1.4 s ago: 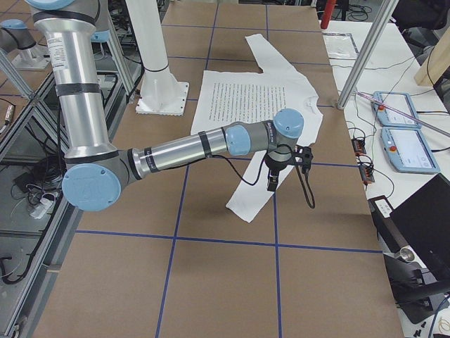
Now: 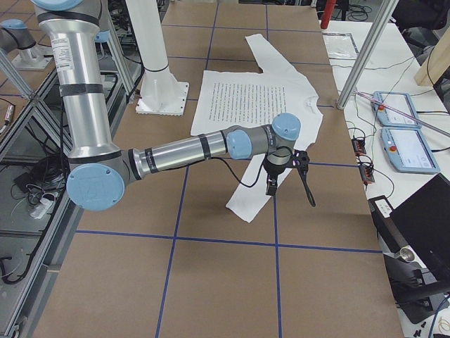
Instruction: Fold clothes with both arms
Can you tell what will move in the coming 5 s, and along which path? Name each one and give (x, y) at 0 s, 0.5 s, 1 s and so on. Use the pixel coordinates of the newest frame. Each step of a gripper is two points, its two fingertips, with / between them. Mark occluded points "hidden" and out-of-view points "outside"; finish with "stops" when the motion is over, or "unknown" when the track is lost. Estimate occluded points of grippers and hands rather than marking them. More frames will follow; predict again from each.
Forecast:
white long-sleeve printed shirt: (263, 111) (263, 111) (263, 111) (263, 111) (263, 111) (263, 110) (263, 109) (264, 108) (262, 105) (260, 102) (258, 101)
robot's right gripper: (269, 174)/(268, 194) (266, 192)/(265, 212) (261, 200)/(257, 219) (253, 208)/(247, 225) (249, 213)/(244, 226) (250, 212)/(250, 212) (260, 183)/(260, 184) (275, 132)/(275, 132) (279, 91)/(279, 91) (276, 62)/(276, 63) (270, 57)/(270, 57)

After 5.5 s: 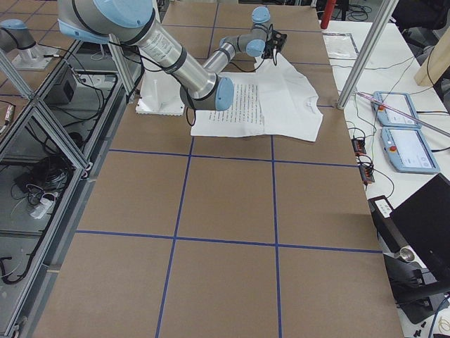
robot's left gripper: outside outside/(262, 2) (259, 11)/(256, 15) (260, 23)/(257, 28) (262, 30)/(259, 34) (260, 35)/(258, 38) (259, 37)/(259, 38) (266, 37)/(266, 37) (262, 49)/(262, 49) (265, 72)/(265, 72) (258, 97)/(258, 98)
robot's right gripper: (271, 58)/(270, 58) (273, 56)/(270, 62) (275, 51)/(267, 64) (274, 60)/(266, 73) (274, 62)/(266, 76) (273, 63)/(265, 77) (273, 63)/(265, 77) (271, 67)/(263, 81) (273, 85)/(266, 101) (275, 104)/(268, 121) (273, 114)/(266, 131)

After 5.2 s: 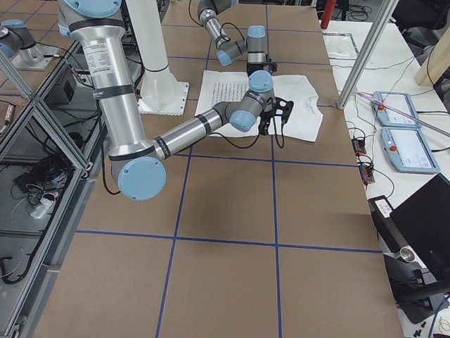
robot's left gripper: (255, 104)/(255, 104) (251, 114)/(251, 114) (254, 117)/(254, 117) (254, 113)/(256, 116) (251, 92)/(252, 94) (252, 73)/(252, 75) (253, 71)/(252, 73) (253, 70)/(253, 73) (253, 71)/(252, 73) (252, 71)/(252, 73) (247, 70)/(248, 71)
robot's right gripper: (273, 116)/(267, 133) (273, 119)/(266, 136) (272, 121)/(266, 138) (272, 122)/(264, 139) (256, 114)/(246, 130) (222, 114)/(213, 127) (201, 119)/(191, 129) (198, 124)/(188, 134) (197, 127)/(188, 136) (195, 131)/(191, 134) (193, 128)/(192, 128)

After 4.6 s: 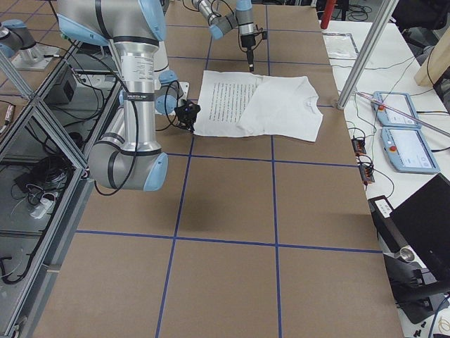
white long-sleeve printed shirt: (257, 106) (257, 105) (257, 105) (257, 105) (257, 105) (257, 105) (257, 104) (255, 102) (249, 100) (251, 100) (260, 101)
robot's left gripper: (252, 70)/(252, 72) (240, 69)/(242, 70) (215, 66)/(217, 70) (206, 68)/(207, 73) (204, 69)/(205, 74) (204, 70)/(205, 74) (204, 71)/(204, 71) (198, 64)/(198, 64) (190, 56)/(190, 56) (213, 49)/(213, 49) (248, 56)/(248, 56)
robot's right gripper: (193, 131)/(192, 132) (193, 127)/(192, 127) (193, 126)/(192, 126) (193, 125)/(192, 125) (193, 124)/(193, 124) (193, 123)/(193, 123) (193, 122)/(193, 122) (191, 115)/(191, 115) (186, 108)/(186, 108) (207, 104)/(206, 105) (244, 107)/(243, 108)

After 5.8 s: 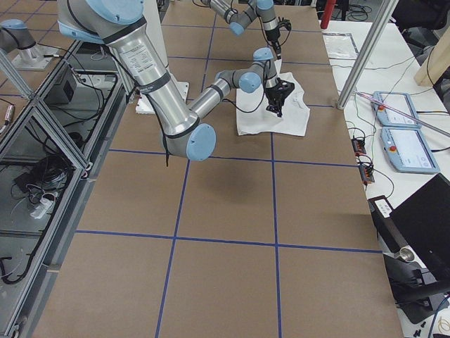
white long-sleeve printed shirt: (273, 104) (274, 104) (275, 104) (275, 104) (276, 104) (276, 104) (276, 104) (276, 104) (276, 104) (275, 104) (263, 107)
robot's left gripper: (279, 59)/(279, 59) (288, 68)/(288, 68) (289, 68)/(289, 68) (291, 68)/(291, 68) (290, 67)/(292, 69) (288, 60)/(291, 65) (283, 54)/(286, 59) (282, 54)/(286, 58) (282, 53)/(286, 58) (282, 53)/(285, 58) (276, 53)/(279, 56)
robot's right gripper: (279, 116)/(279, 116) (293, 123)/(293, 124) (298, 127)/(298, 127) (300, 126)/(299, 126) (301, 121)/(296, 126) (285, 112)/(276, 124) (260, 114)/(249, 125) (255, 122)/(244, 132) (254, 129)/(244, 136) (248, 131)/(248, 132) (230, 121)/(230, 121)

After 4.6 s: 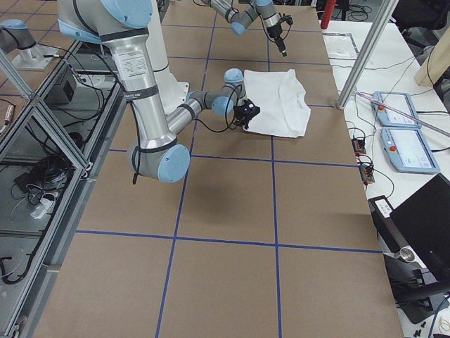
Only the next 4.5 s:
white long-sleeve printed shirt: (275, 104) (258, 108) (241, 113) (228, 116) (217, 118) (216, 118) (216, 118) (220, 116) (237, 108) (252, 105)
robot's left gripper: (282, 53)/(285, 57) (268, 55)/(271, 58) (235, 68)/(239, 71) (227, 73)/(232, 77) (225, 77)/(229, 81) (223, 80)/(226, 83) (224, 82)/(226, 85) (232, 80)/(233, 80) (261, 75)/(261, 75) (288, 78)/(288, 78)
robot's right gripper: (246, 128)/(246, 129) (221, 119)/(220, 119) (194, 114)/(193, 115) (172, 115)/(172, 115) (167, 116)/(166, 116) (177, 110)/(171, 113) (193, 103)/(179, 110) (195, 104)/(180, 111) (196, 106)/(181, 113) (199, 106)/(185, 113)

